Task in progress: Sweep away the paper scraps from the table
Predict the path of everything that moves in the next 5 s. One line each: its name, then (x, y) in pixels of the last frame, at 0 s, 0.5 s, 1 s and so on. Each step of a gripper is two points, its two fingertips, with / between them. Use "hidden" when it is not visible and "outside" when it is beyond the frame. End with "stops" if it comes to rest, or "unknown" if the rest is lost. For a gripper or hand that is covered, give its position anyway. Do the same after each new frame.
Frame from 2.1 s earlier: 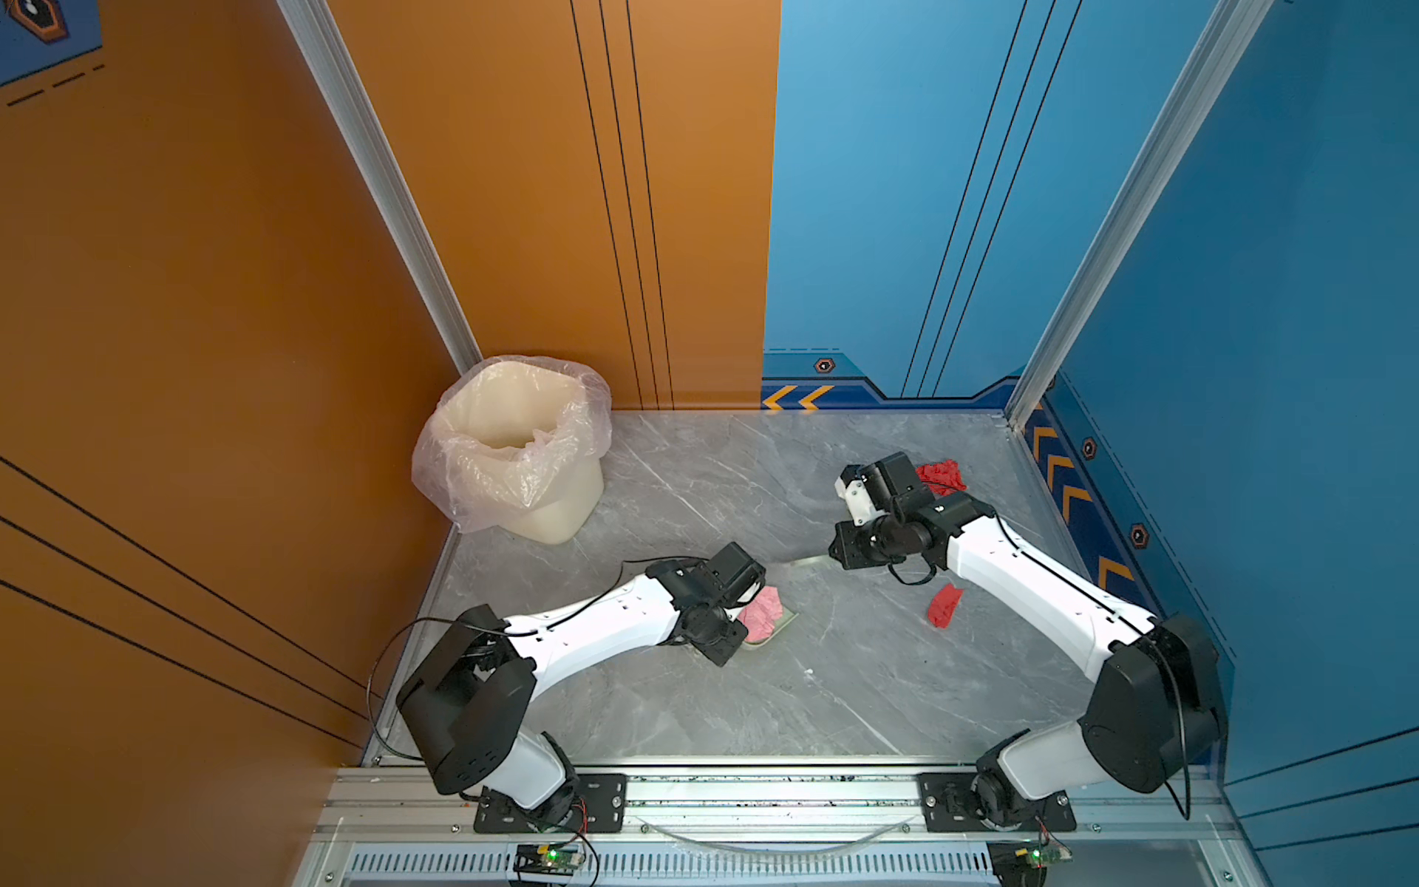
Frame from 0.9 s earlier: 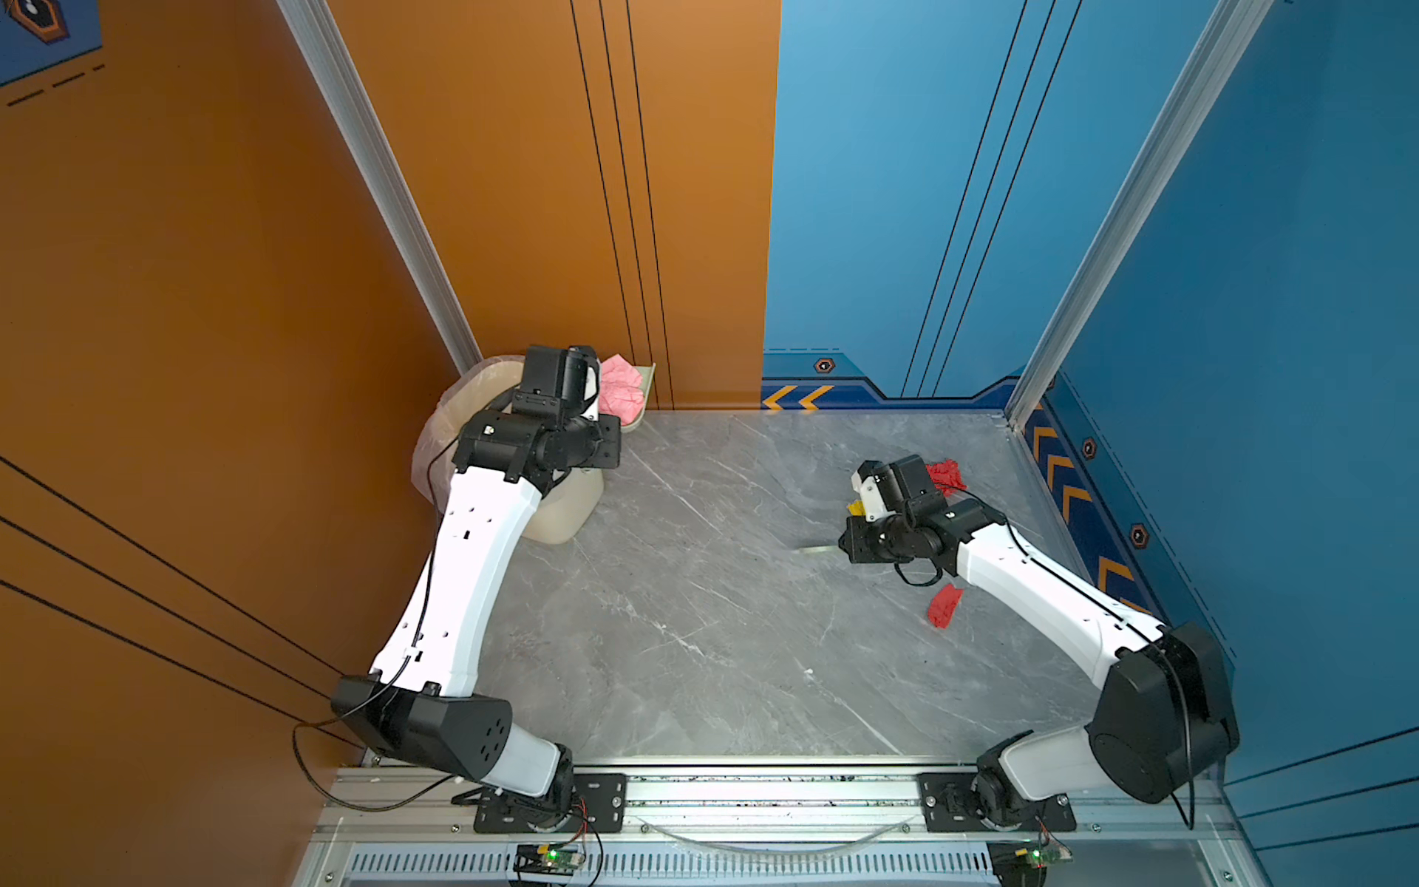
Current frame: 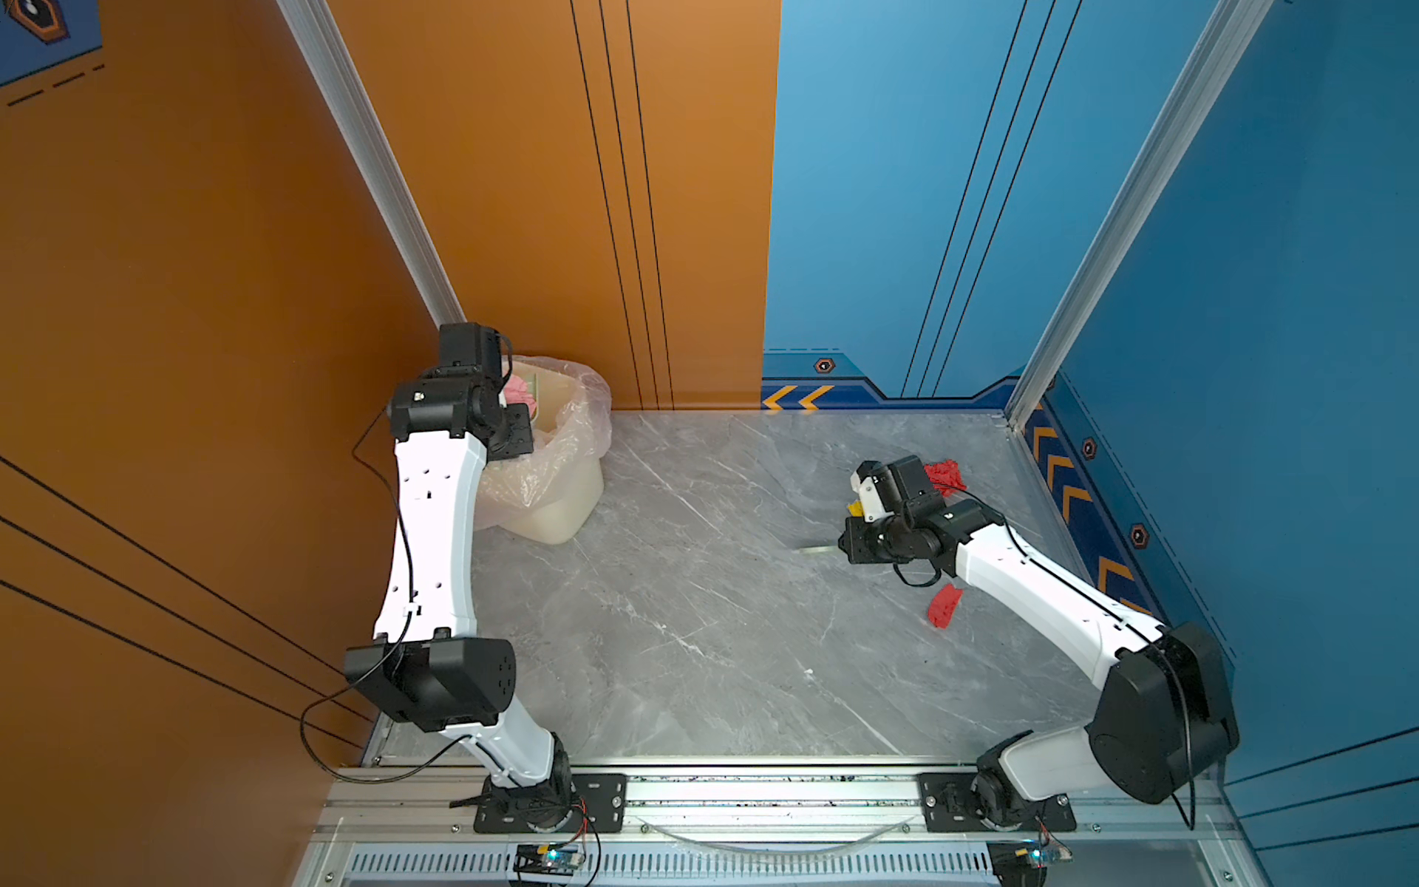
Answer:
light green dustpan: (517, 395) (501, 399) hidden (472, 378) (470, 375) (472, 384) (462, 358) (486, 334) (573, 366) (653, 412) (714, 454)
small hand brush: (838, 548) (837, 547) (831, 546) (830, 549) (834, 557) (838, 563) (839, 563) (847, 557) (863, 544) (881, 534) (906, 536)
robot's left gripper: (490, 444)/(504, 442) (454, 448)/(469, 449) (439, 438)/(454, 443) (459, 420)/(470, 429) (450, 408)/(459, 419) (448, 418)/(455, 431) (439, 397)/(449, 409) (456, 374)/(471, 382) (560, 422)/(575, 427) (632, 455)/(644, 459) (702, 505)/(713, 510)
robot's right gripper: (841, 544)/(849, 544) (840, 543)/(848, 543) (835, 542)/(844, 542) (838, 549)/(846, 549) (842, 556)/(850, 556) (845, 560)/(853, 559) (847, 561)/(855, 560) (855, 554)/(863, 554) (866, 540)/(874, 540) (881, 530)/(890, 531) (921, 519)/(931, 521)

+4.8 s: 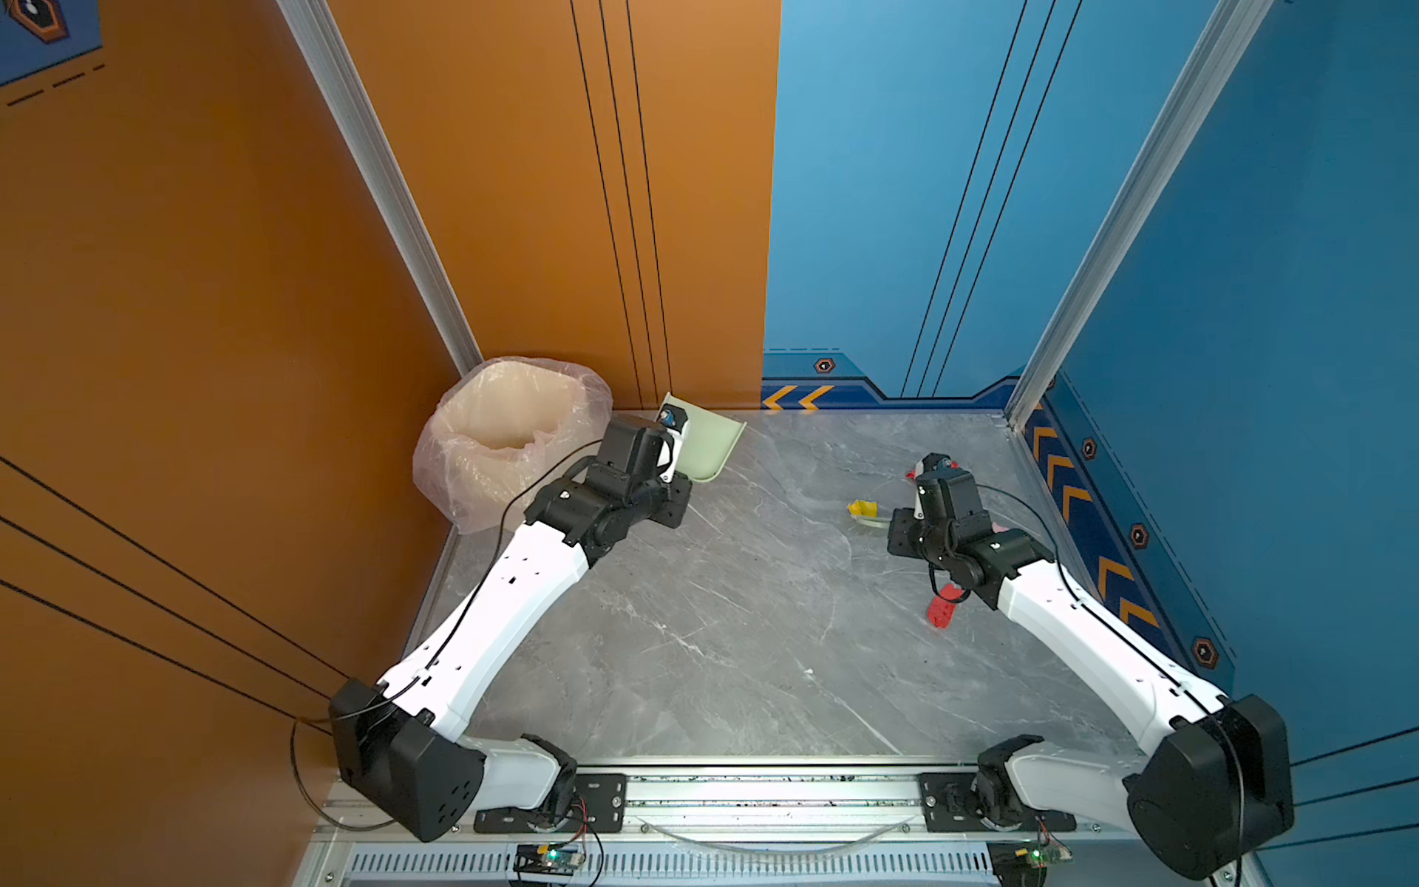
light green dustpan: (701, 439) (735, 477) (769, 515) (796, 546) (796, 547) (800, 551) (805, 557) (807, 561) (805, 565) (808, 569) (825, 583)
small hand brush: (891, 528) (928, 548) (964, 567) (986, 579) (952, 560) (965, 527) (1008, 539) (1004, 550) (960, 537) (932, 502) (896, 479)
narrow red paper scrap: (942, 605) (942, 605) (942, 605) (937, 599) (911, 569) (890, 541) (882, 530) (882, 530) (882, 530) (870, 530) (867, 530)
light blue paper scrap: hidden hidden hidden hidden hidden hidden (976, 554) (971, 554) (919, 533) (893, 524) (889, 523)
robot's left gripper: (671, 482)/(683, 486) (730, 527)/(740, 533) (756, 563)/(765, 569) (762, 569)/(771, 576) (761, 571)/(770, 577) (764, 579)/(773, 585) (772, 583)/(781, 589) (772, 583)/(780, 590) (769, 586)/(778, 592) (772, 589)/(781, 596) (788, 601)/(797, 609)
robot's right gripper: (898, 524)/(907, 525) (985, 537)/(994, 543) (1006, 570)/(1015, 578) (966, 603)/(974, 611) (924, 577)/(931, 584) (911, 517)/(917, 524) (1026, 547)/(1033, 556) (989, 562)/(996, 570) (938, 550)/(945, 557) (918, 512)/(925, 518) (888, 478)/(895, 482)

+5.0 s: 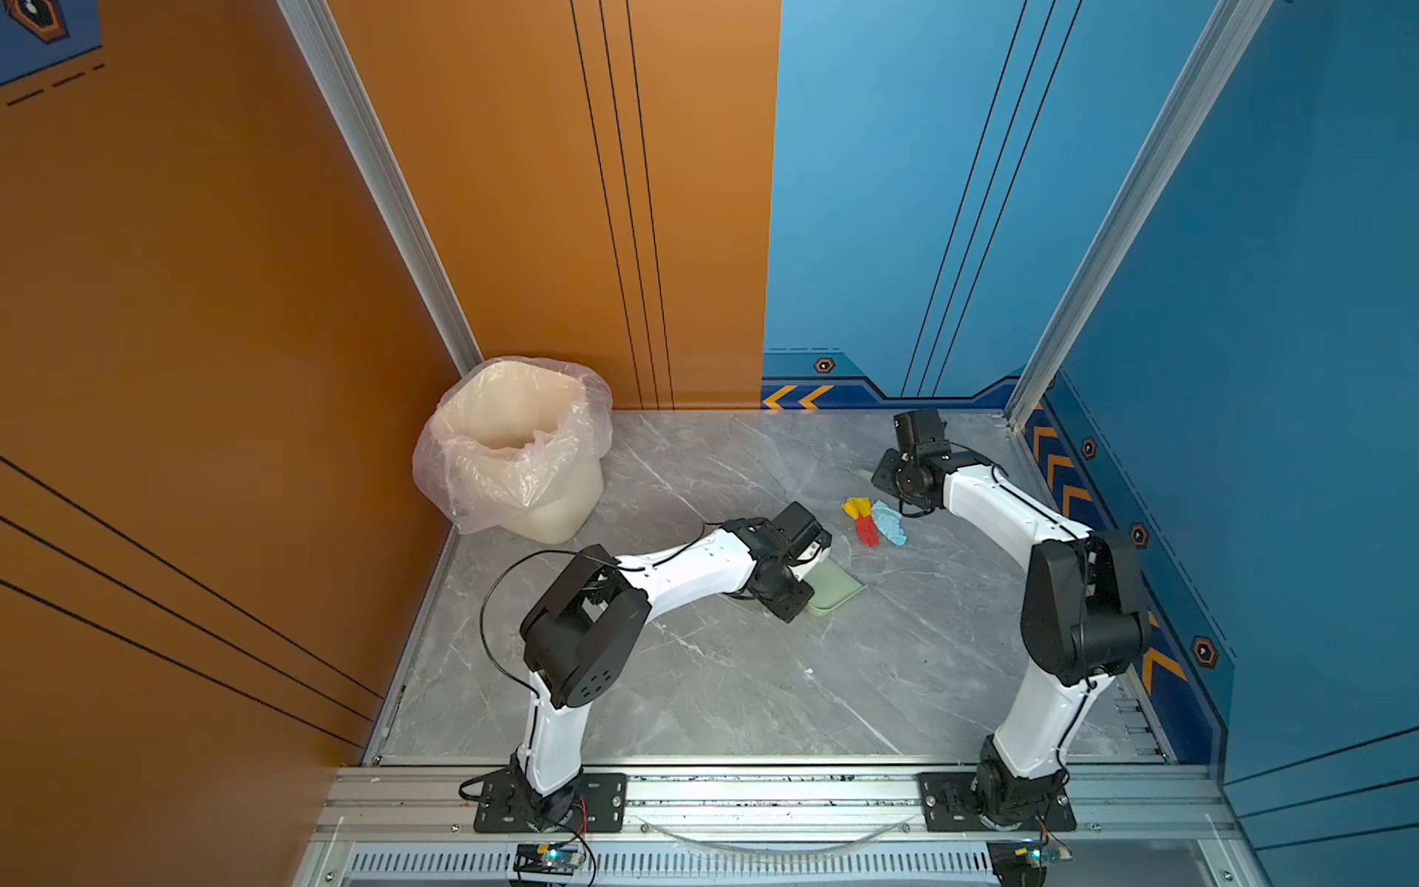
small hand brush: (896, 479) (885, 501) (881, 520) (933, 516) (940, 530) (909, 552) (887, 559) (897, 534) (867, 526) (863, 540) (865, 546)
narrow red paper scrap: (867, 530) (867, 537) (871, 555) (871, 559) (870, 561) (858, 579) (849, 583) stops
yellow paper scrap: (856, 508) (854, 514) (844, 535) (843, 539) (843, 539) (838, 543) (838, 543) (838, 543) (838, 543) (834, 558) (823, 574)
light blue paper scrap: (889, 523) (889, 530) (893, 541) (894, 543) (886, 543) (858, 561) (849, 563) stops
robot's right gripper: (888, 478)/(895, 482) (873, 500)/(881, 502) (860, 519)/(868, 521) (931, 506)/(939, 511) (937, 547)/(947, 551) (904, 559)/(913, 562) (882, 562)/(891, 565) (899, 532)/(908, 535) (864, 520)/(872, 522) (862, 538)/(871, 539) (860, 541)/(868, 542)

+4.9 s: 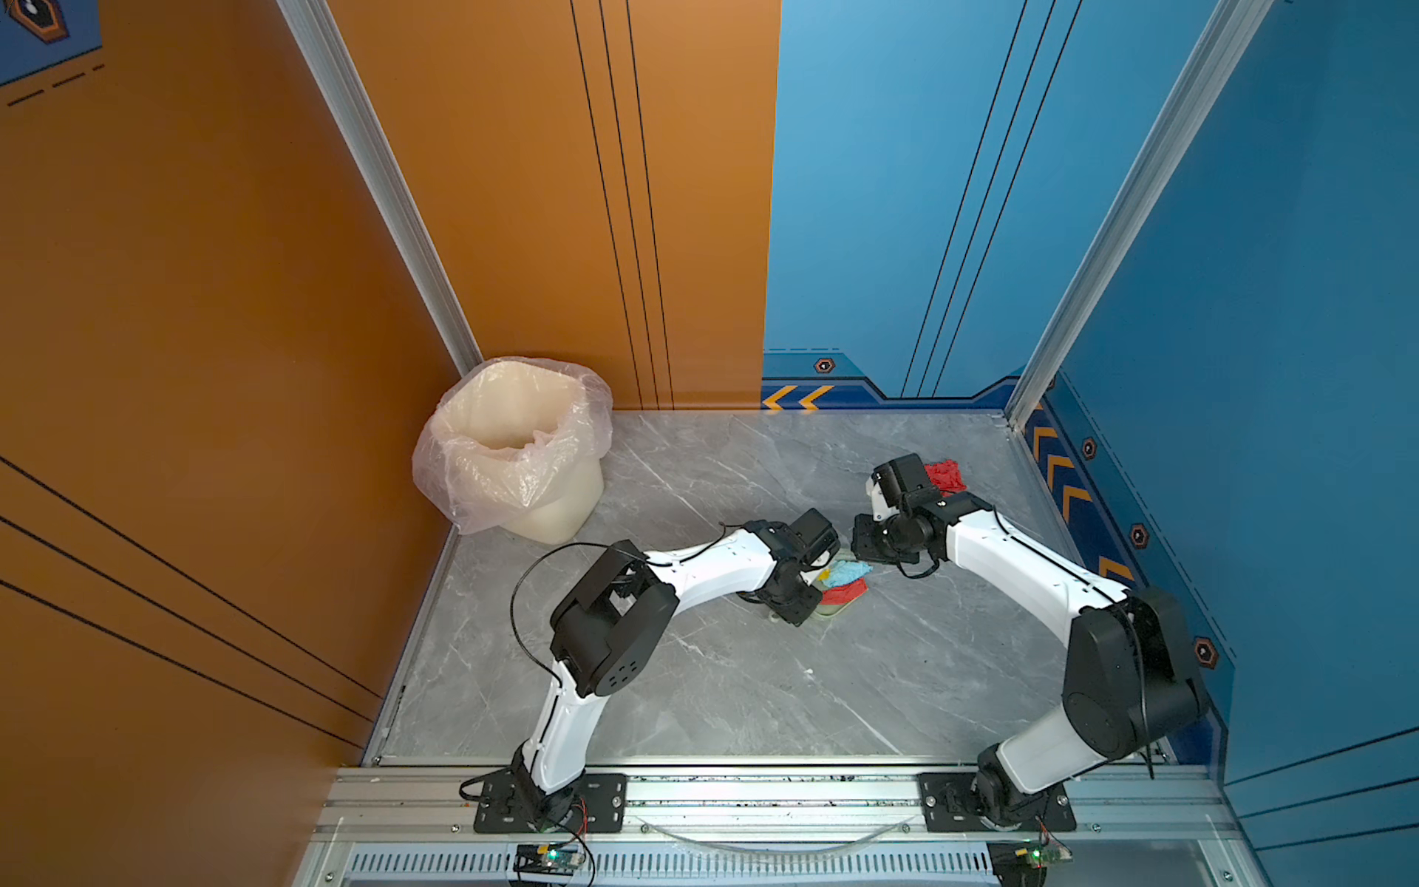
light green dustpan: (827, 583) (827, 583) (827, 583) (827, 581) (827, 572) (820, 534) (785, 497) (747, 470) (626, 421) (570, 404) (550, 395)
small hand brush: (858, 550) (891, 530) (885, 551) (889, 565) (931, 550) (933, 546) (927, 543) (922, 546) (915, 549) stops
narrow red paper scrap: (845, 592) (845, 592) (842, 595) (841, 594) (845, 581) (840, 541) (805, 503) (767, 472) (648, 416) (592, 395) (563, 380)
yellow paper scrap: (823, 574) (823, 574) (820, 576) (818, 574) (818, 563) (807, 530) (767, 495) (730, 468) (608, 429) (554, 415) (535, 409)
light blue paper scrap: (847, 572) (845, 572) (839, 581) (834, 585) (834, 572) (825, 534) (787, 499) (747, 472) (628, 421) (576, 406) (553, 396)
robot's left gripper: (791, 607)/(800, 614) (791, 607)/(800, 614) (791, 607)/(800, 614) (791, 606)/(800, 613) (792, 590)/(801, 597) (781, 554)/(790, 561) (742, 524)/(752, 531) (701, 499)/(712, 506) (598, 465)/(612, 466) (562, 456)/(575, 453) (552, 448)/(563, 441)
robot's right gripper: (854, 547)/(863, 548) (896, 527)/(905, 530) (886, 567)/(895, 569) (890, 559)/(900, 561) (934, 546)/(943, 549) (937, 542)/(946, 546) (932, 540)/(941, 544) (927, 542)/(936, 546) (920, 546)/(929, 549) stops

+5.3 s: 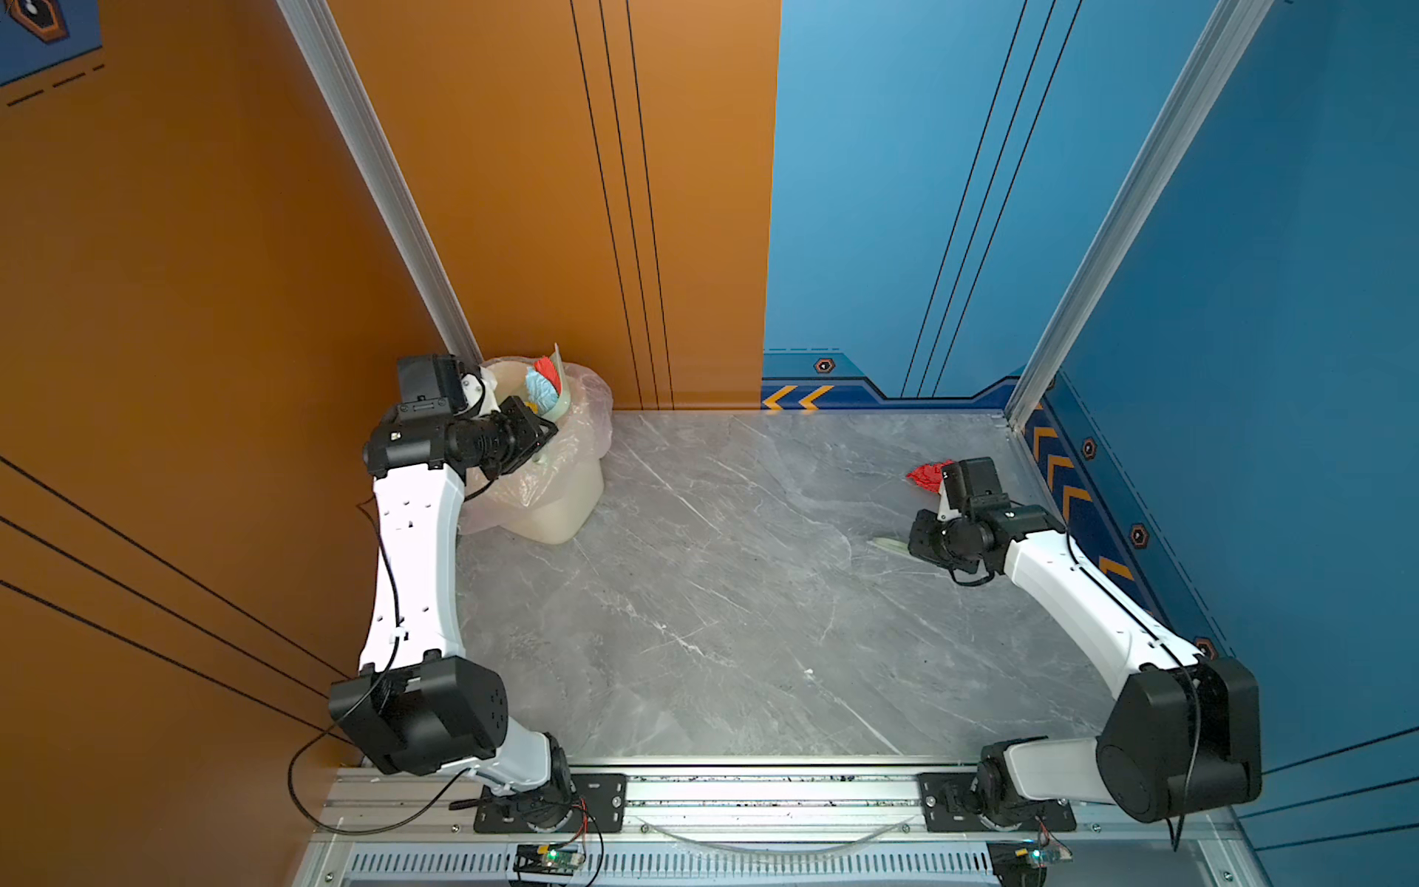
light green dustpan: (539, 390) (543, 381) (537, 377) (529, 373) (528, 369) (548, 370) (608, 391) (677, 427) (739, 466) (796, 508) (812, 530)
small hand brush: (909, 548) (909, 548) (909, 548) (909, 548) (909, 548) (911, 544) (926, 524) (964, 486) (984, 469) stops
light blue paper scrap: (541, 390) (537, 390) (517, 375) hidden hidden hidden hidden hidden hidden hidden hidden
robot's left gripper: (548, 436)/(556, 428) (555, 424)/(559, 415) (550, 412)/(551, 402) (549, 409)/(547, 398) (546, 402)/(545, 391) (558, 406)/(561, 397) (631, 438)/(641, 434) (672, 472)/(684, 473) (717, 496)/(729, 500) (763, 528)/(773, 534) (774, 547)/(782, 554)
robot's right gripper: (913, 544)/(922, 548) (913, 544)/(922, 548) (913, 544)/(922, 548) (913, 544)/(922, 548) (913, 544)/(922, 548) (914, 544)/(923, 547) (925, 524)/(934, 527) (964, 477)/(973, 482) (987, 456)/(996, 461) (987, 463)/(995, 469) (980, 465)/(988, 470)

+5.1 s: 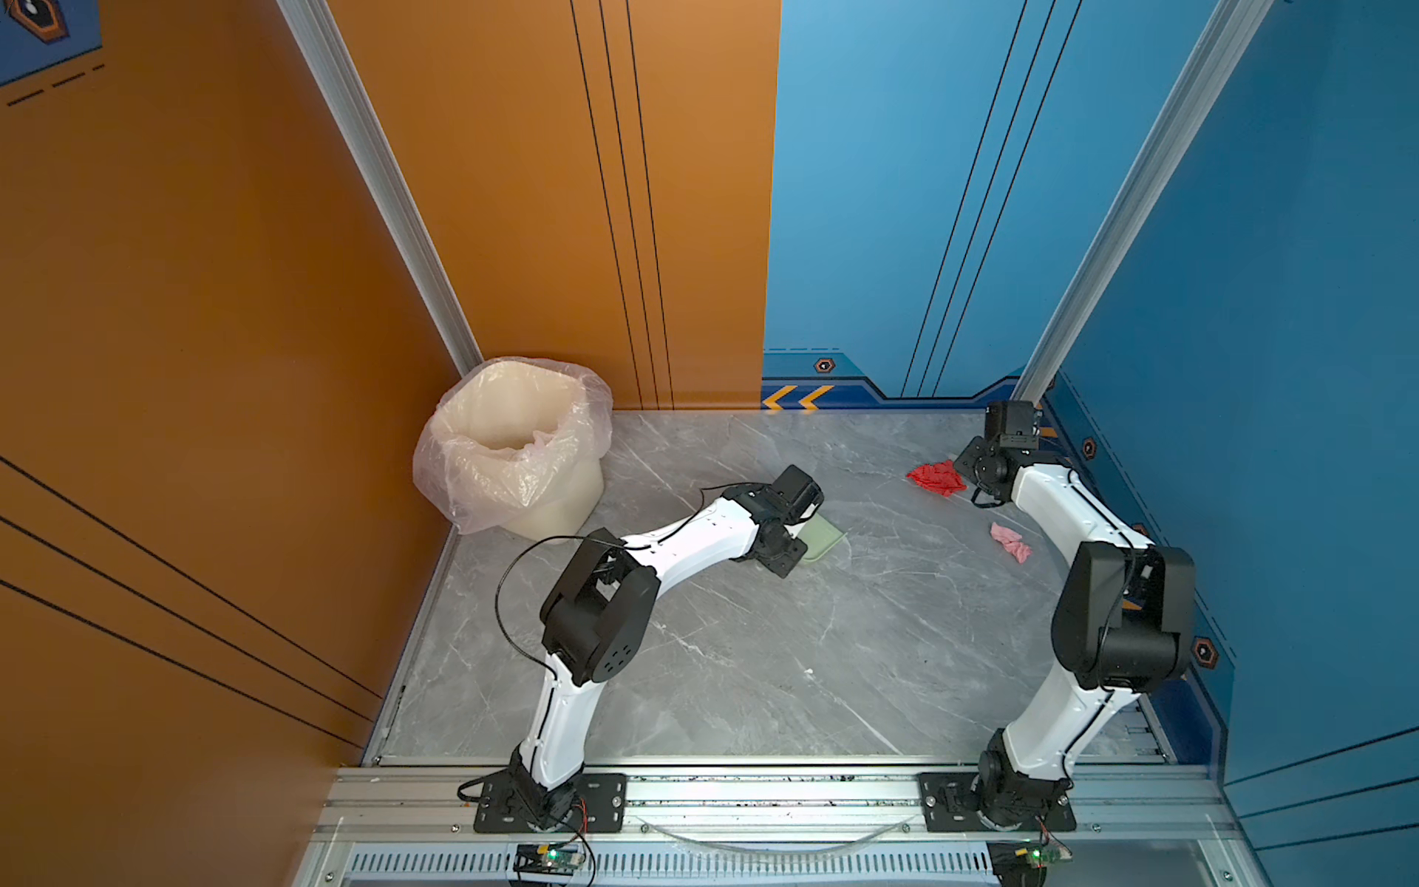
light green dustpan: (814, 534) (815, 543) (818, 546) (818, 546) (818, 546) (818, 546) (818, 546) (818, 546) (818, 546) (825, 515) (802, 480)
small hand brush: (984, 472) (972, 474) (947, 483) (916, 497) (896, 507) (905, 501) (867, 528) (871, 539) (926, 528) (959, 528) (957, 528)
crumpled red paper scrap: (936, 477) (931, 479) (913, 484) (880, 499) (843, 523) (843, 523) (825, 534) (825, 543) (825, 543) (832, 511) (809, 473)
robot's left gripper: (775, 551)/(784, 558) (777, 560)/(786, 567) (782, 562)/(790, 569) (782, 563)/(790, 570) (782, 565)/(790, 572) (783, 566)/(791, 572) (783, 566)/(791, 572) (783, 565)/(792, 572) (784, 565)/(793, 571) (788, 538)/(797, 545) (777, 514)/(787, 521)
robot's right gripper: (977, 465)/(985, 471) (969, 472)/(976, 477) (951, 479)/(959, 483) (896, 501)/(905, 504) (896, 505)/(904, 509) (907, 499)/(915, 502) (870, 529)/(879, 530) (875, 538)/(885, 539) (927, 525)/(936, 528) (963, 526)/(973, 530) (967, 528)/(976, 532)

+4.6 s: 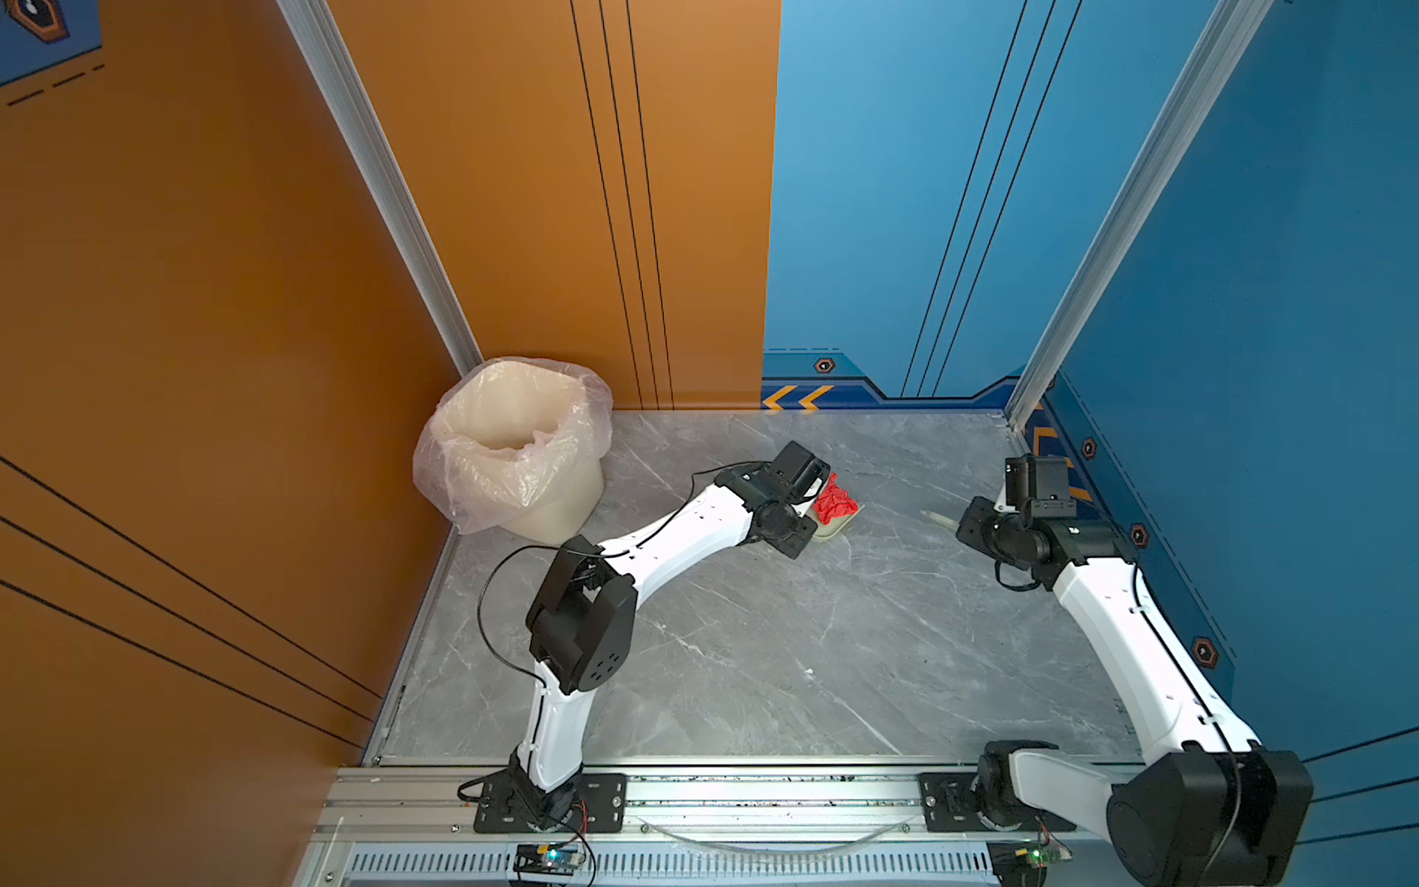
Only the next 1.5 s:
light green dustpan: (827, 508) (796, 473) (766, 438) (747, 417)
crumpled red paper scrap: (834, 503) (803, 466) (772, 428) (754, 406)
robot's left gripper: (788, 531)/(797, 538) (774, 505)/(783, 511) (735, 463)/(746, 469) (682, 437)/(695, 440)

